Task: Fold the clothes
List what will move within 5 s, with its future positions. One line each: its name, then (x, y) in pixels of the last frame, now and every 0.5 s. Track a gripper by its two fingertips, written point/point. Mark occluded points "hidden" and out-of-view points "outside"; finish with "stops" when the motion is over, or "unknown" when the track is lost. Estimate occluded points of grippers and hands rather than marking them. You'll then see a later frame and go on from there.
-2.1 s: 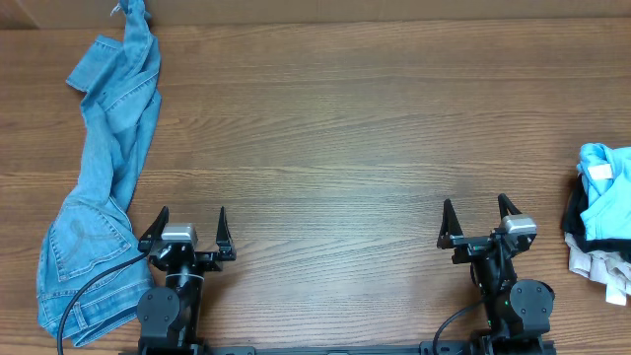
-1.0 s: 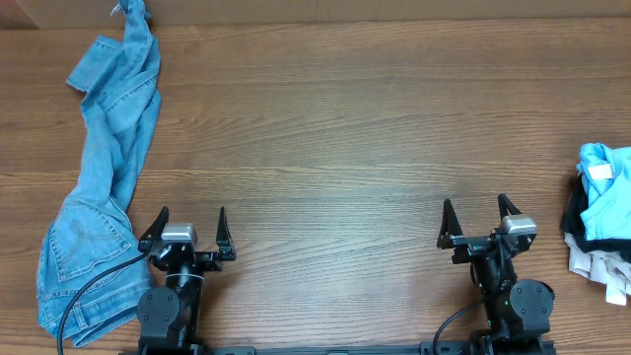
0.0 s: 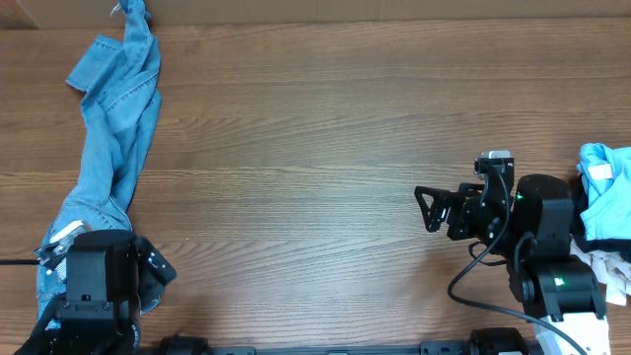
blue jeans: (103, 187) (103, 187) (103, 187) (120, 177) (219, 140) (223, 139) (239, 136) (266, 136) (263, 135) (277, 147) (293, 160)
robot's left gripper: (91, 292)/(144, 251) (89, 240)/(134, 205) (109, 250)/(127, 233) (145, 222)/(145, 222) (262, 133)/(262, 133) (288, 132)/(289, 132) (333, 110)/(338, 111) (251, 174)/(302, 175) (223, 174)/(274, 163) (220, 178)/(272, 167) (174, 175)/(228, 155)
robot's right gripper: (416, 192)/(459, 187) (415, 193)/(457, 189) (415, 192)/(457, 188) (416, 192)/(458, 188) (416, 191)/(459, 188) (375, 189)/(402, 181) (383, 180)/(418, 186) (359, 244)/(400, 231) (350, 243)/(386, 227) (382, 199)/(385, 198) (436, 185)/(440, 184)

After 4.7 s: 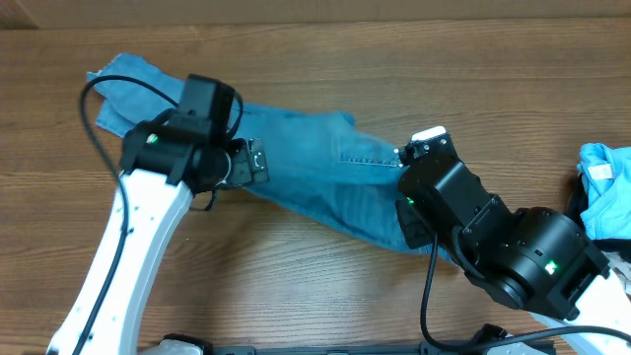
blue jeans: (291, 160) (294, 160) (296, 160) (296, 160) (293, 161) (268, 164) (301, 227) (330, 138) (345, 131) (361, 124) (370, 120)
robot's left gripper: (203, 178)/(256, 166) (131, 162)/(176, 131) (141, 152)/(171, 126) (143, 146)/(170, 124) (162, 136)/(162, 136) (79, 122)/(79, 121) (19, 157)/(19, 156) (65, 32)/(66, 32) (177, 19)/(177, 19) (162, 70)/(199, 51) (214, 156)/(251, 147)
robot's right gripper: (415, 191)/(419, 190) (437, 185)/(441, 184) (436, 185)/(440, 184) (435, 185)/(439, 184) (432, 181)/(436, 180) (443, 147)/(447, 146) (560, 194)/(565, 192) (496, 59)/(500, 59) (515, 41)/(518, 42) (484, 41)/(534, 50) (472, 96)/(519, 105)

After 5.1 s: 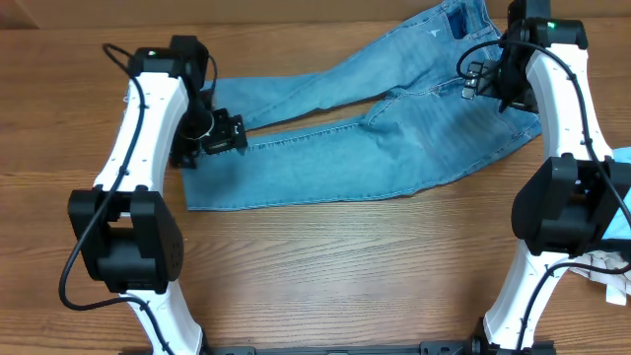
blue jeans: (370, 120) (370, 120) (338, 128) (319, 136) (311, 140) (321, 168) (325, 182) (319, 187) stops
robot's left gripper: (195, 167)/(239, 152) (181, 199)/(219, 181) (164, 200)/(164, 200) (117, 223)/(117, 222) (113, 224)/(114, 223) (97, 231)/(101, 227) (92, 234)/(94, 233) (69, 245)/(93, 226) (82, 260)/(104, 243) (82, 145)/(117, 120) (126, 133)/(151, 109)
robot's right gripper: (469, 98)/(516, 107) (467, 103)/(515, 112) (467, 107)/(515, 116) (464, 129)/(507, 143) (467, 151)/(480, 160) (501, 212)/(503, 213) (507, 242)/(508, 243) (510, 243)/(512, 244) (510, 242)/(511, 243) (517, 190)/(546, 210) (513, 191)/(542, 211)

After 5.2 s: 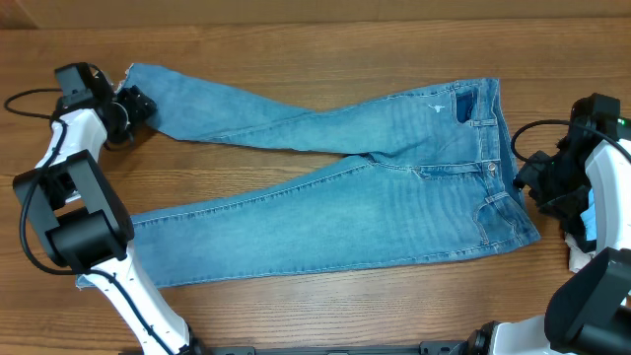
blue jeans: (321, 187) (319, 192) (316, 195) (312, 192) (312, 193) (313, 194) (312, 196) (311, 198) (309, 201) stops
robot's left gripper: (135, 122)/(154, 103) (142, 136)/(142, 136) (82, 152)/(83, 150) (82, 184)/(119, 152) (105, 186)/(132, 155) (136, 169)/(136, 169) (116, 200)/(116, 200) (116, 213)/(152, 182) (126, 212)/(152, 189) (129, 220)/(129, 220) (138, 185)/(149, 169)

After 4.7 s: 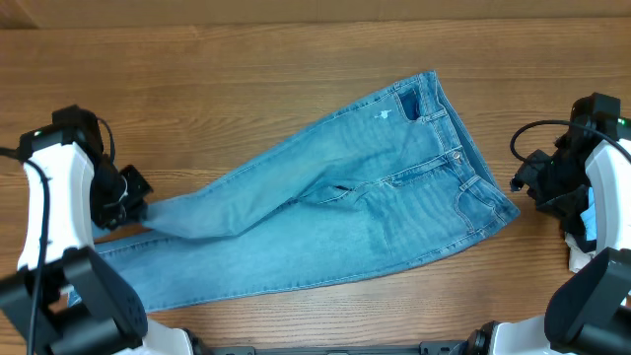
robot's left gripper: (141, 222)/(143, 220) (136, 202)/(151, 183) (31, 186)/(62, 158) (71, 177)/(84, 167) (122, 204)/(122, 204) (73, 228)/(73, 228) (41, 223)/(41, 223) (54, 251)/(79, 208) (90, 228)/(90, 227) (109, 203)/(109, 203) (136, 226)/(142, 220)
robot's right gripper: (512, 191)/(537, 208) (512, 191)/(537, 208) (512, 192)/(537, 209) (512, 192)/(537, 209) (504, 192)/(528, 208) (486, 189)/(512, 202) stops

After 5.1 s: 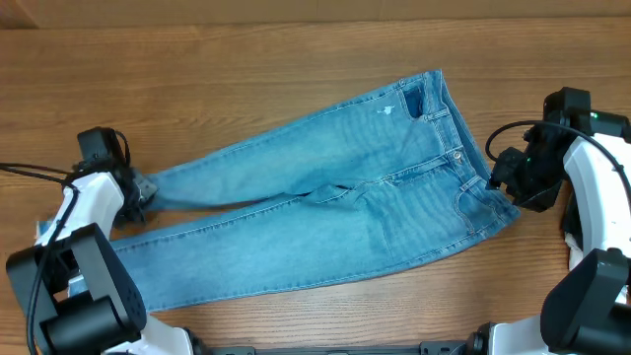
blue jeans: (300, 202) (299, 199) (297, 198) (291, 199) (278, 200) (265, 202) (262, 202) (262, 202) (260, 202) (254, 205) (260, 205)
robot's left gripper: (130, 209)/(138, 202) (123, 183)/(126, 179) (123, 173)/(125, 171) (56, 214)/(75, 187) (68, 197)/(78, 184) (33, 220)/(33, 220) (97, 226)/(105, 208) (111, 287)/(142, 253) (130, 270)/(139, 258) (98, 280)/(102, 269) (121, 200)/(143, 174)
robot's right gripper: (487, 188)/(513, 202) (488, 187)/(514, 201) (488, 189)/(514, 202) (488, 188)/(515, 202) (488, 189)/(514, 202) (488, 188)/(514, 201) (470, 185)/(504, 202) (466, 183)/(500, 201) (465, 184)/(500, 202) (428, 170)/(448, 175) (379, 165)/(390, 164)

